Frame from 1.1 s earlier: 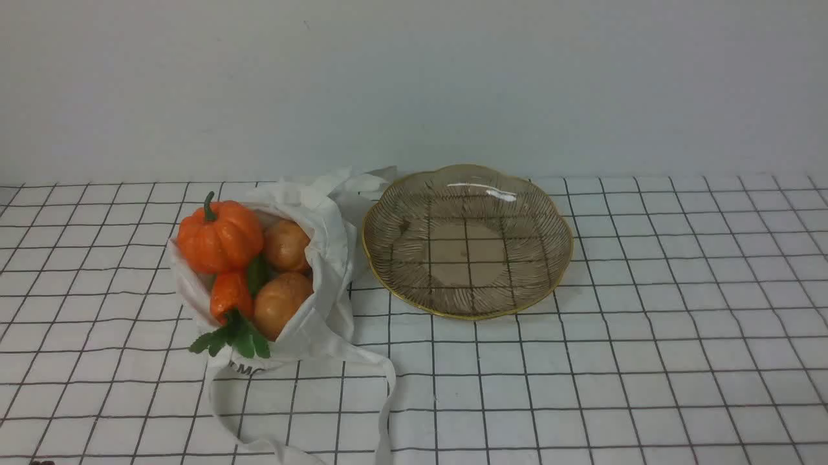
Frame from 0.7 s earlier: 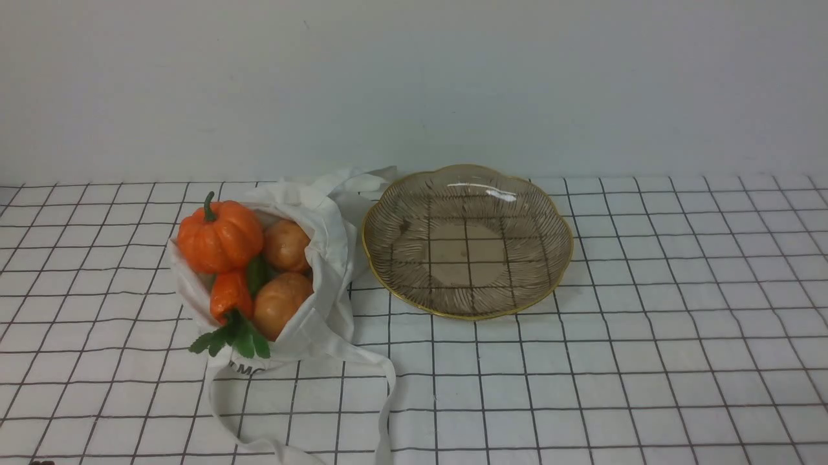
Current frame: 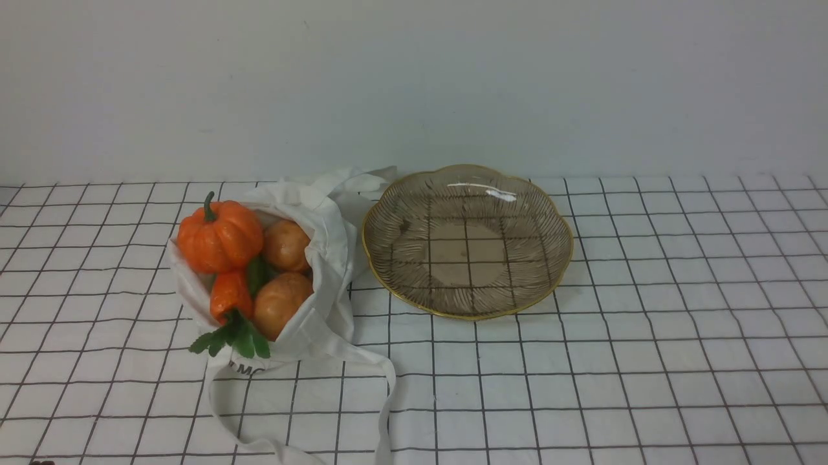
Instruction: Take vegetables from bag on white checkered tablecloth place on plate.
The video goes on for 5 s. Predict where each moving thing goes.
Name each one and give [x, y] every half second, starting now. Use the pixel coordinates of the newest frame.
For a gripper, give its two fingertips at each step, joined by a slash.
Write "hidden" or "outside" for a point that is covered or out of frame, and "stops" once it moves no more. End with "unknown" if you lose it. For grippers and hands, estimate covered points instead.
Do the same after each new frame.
small orange pumpkin: [220, 236] [220, 236] [220, 236] [220, 236] [220, 236] [220, 236] [218, 237] [209, 222] [312, 188] [429, 191] [472, 232]
robot's left gripper: outside outside outside [107, 429]/[107, 429] [84, 333]/[87, 333] [141, 198]/[203, 193] [186, 189]/[231, 185] [209, 192]/[213, 191] [238, 92]/[243, 91] [485, 174]/[492, 175] [482, 179]/[532, 187]

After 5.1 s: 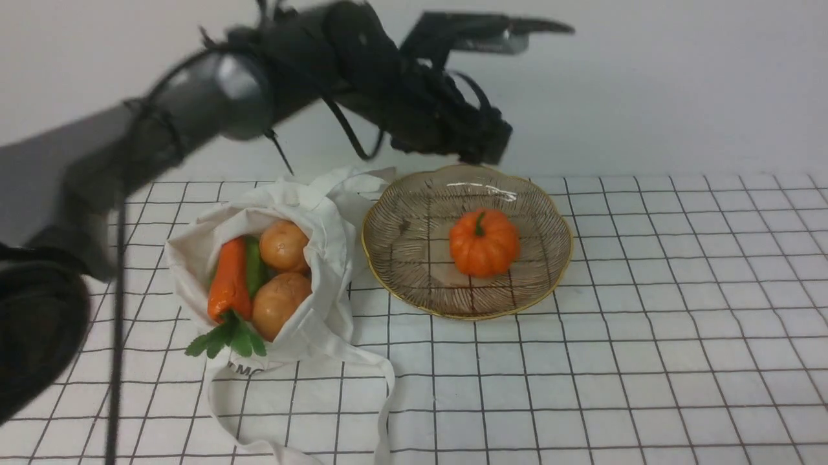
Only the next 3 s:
small orange pumpkin: [484, 243] [459, 257] stops
robot's left gripper: [463, 137]/[506, 144] [152, 57]/[152, 57] [141, 300]/[141, 300] [35, 395]/[35, 395] [9, 403]/[9, 403] outside outside

